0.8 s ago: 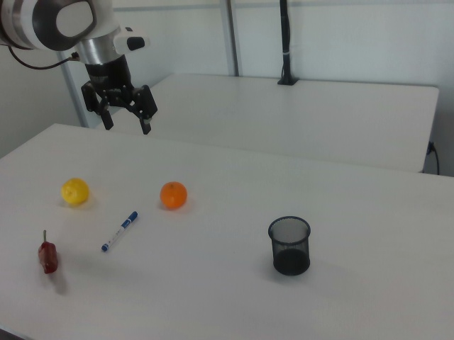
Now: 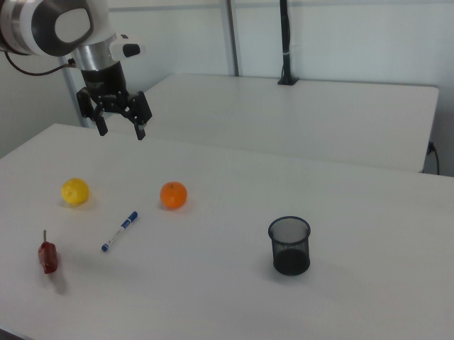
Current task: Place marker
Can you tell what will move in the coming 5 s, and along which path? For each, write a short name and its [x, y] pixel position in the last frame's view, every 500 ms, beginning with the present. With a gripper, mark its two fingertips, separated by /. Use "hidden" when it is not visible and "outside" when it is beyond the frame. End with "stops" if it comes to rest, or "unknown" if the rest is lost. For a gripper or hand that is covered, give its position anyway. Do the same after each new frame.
blue and white marker: [120, 231] [120, 231] [120, 231] [120, 231] [120, 231] [120, 230] [120, 227] [121, 221] [121, 194] [122, 168] [156, 151]
black two-finger gripper: [103, 135]/[141, 139] [107, 156]/[143, 161] [112, 178]/[146, 182] [116, 198]/[147, 203] [115, 211]/[142, 216] [115, 220]/[136, 225] [117, 222]/[130, 225] [119, 219]/[124, 221] [120, 193]/[126, 195] [121, 166]/[127, 168] [155, 149]/[161, 152]

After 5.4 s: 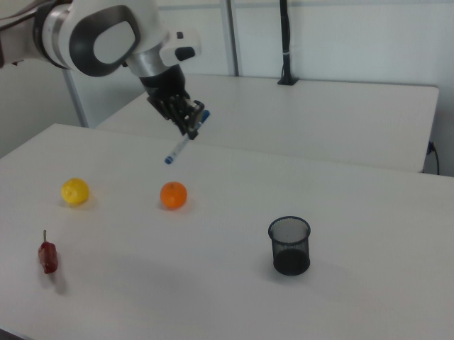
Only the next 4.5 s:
blue and white marker: [187, 137] [224, 159] [262, 181] [298, 203] [296, 215] [295, 224] [294, 233] [294, 237] stops
black two-finger gripper: [185, 134]/[192, 137] [223, 156]/[230, 159] [261, 178]/[268, 181] [299, 199]/[304, 203] [295, 215]/[300, 219] [287, 202]/[302, 210] [279, 188]/[305, 200] [246, 173]/[277, 185] [191, 155]/[222, 165] [136, 137]/[168, 145]

